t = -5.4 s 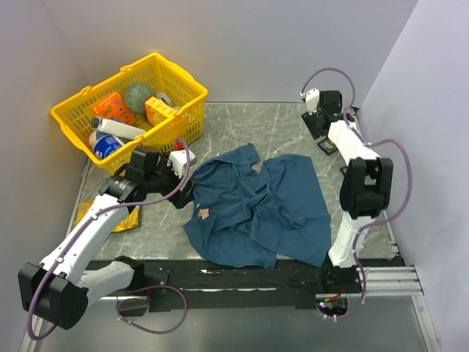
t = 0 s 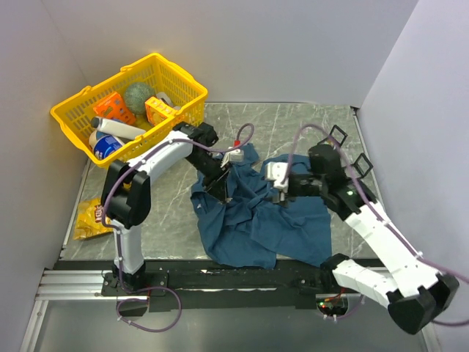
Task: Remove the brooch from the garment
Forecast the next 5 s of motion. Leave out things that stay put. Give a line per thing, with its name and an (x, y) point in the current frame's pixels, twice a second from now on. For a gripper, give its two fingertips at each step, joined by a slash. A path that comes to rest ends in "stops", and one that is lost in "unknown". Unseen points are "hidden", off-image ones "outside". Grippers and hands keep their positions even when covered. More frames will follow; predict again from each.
small gold brooch: (228, 199) (229, 199) (231, 198) (232, 197) (234, 196) (235, 196) (237, 195) (238, 194) (240, 193) stops
robot's left gripper: (227, 198)/(226, 203) (236, 191)/(235, 195) (238, 190)/(237, 193) (238, 190)/(237, 194) (238, 190)/(237, 194) (239, 191)/(238, 194) (240, 191)/(238, 195) (241, 192)/(239, 196) (232, 173)/(233, 186) (227, 163)/(236, 180) (246, 183)/(253, 199)
robot's right gripper: (260, 199)/(261, 180) (248, 197)/(248, 190) (242, 192)/(242, 186) (240, 192)/(240, 189) (239, 193)/(239, 190) (238, 194)/(238, 191) (239, 194)/(239, 193) (240, 195)/(240, 195) (253, 185)/(253, 185) (268, 163)/(268, 163) (272, 162)/(272, 162)

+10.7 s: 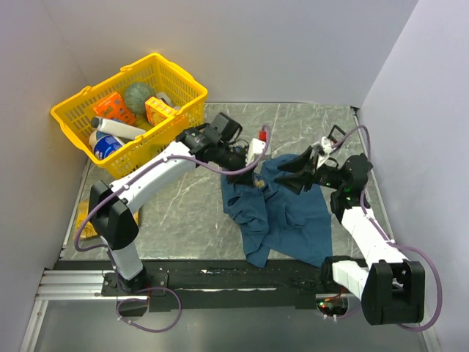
robot's left gripper: (255, 186)/(255, 186) (257, 197)/(257, 197) (258, 198)/(258, 198) (260, 194)/(260, 194) (261, 194)/(261, 194) (261, 194)/(261, 194) (262, 178)/(263, 197) (243, 163)/(250, 184) (247, 183)/(252, 194) (266, 203)/(266, 204) (270, 204)/(270, 204)
robot's right gripper: (274, 179)/(277, 167) (263, 193)/(264, 180) (264, 190)/(265, 180) (265, 190)/(265, 178) (263, 195)/(263, 186) (262, 191)/(262, 191) (262, 190)/(262, 190) (265, 185)/(265, 185) (272, 181)/(272, 181) (274, 175)/(274, 175) (274, 173)/(274, 173)

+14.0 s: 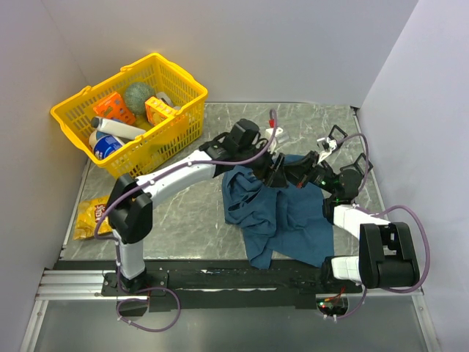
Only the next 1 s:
robot's left gripper: (278, 175)/(287, 185) (267, 177)/(271, 193) (273, 199)/(273, 199)
robot's right gripper: (275, 166)/(275, 166) (282, 163)/(282, 163) (284, 163)/(284, 163)

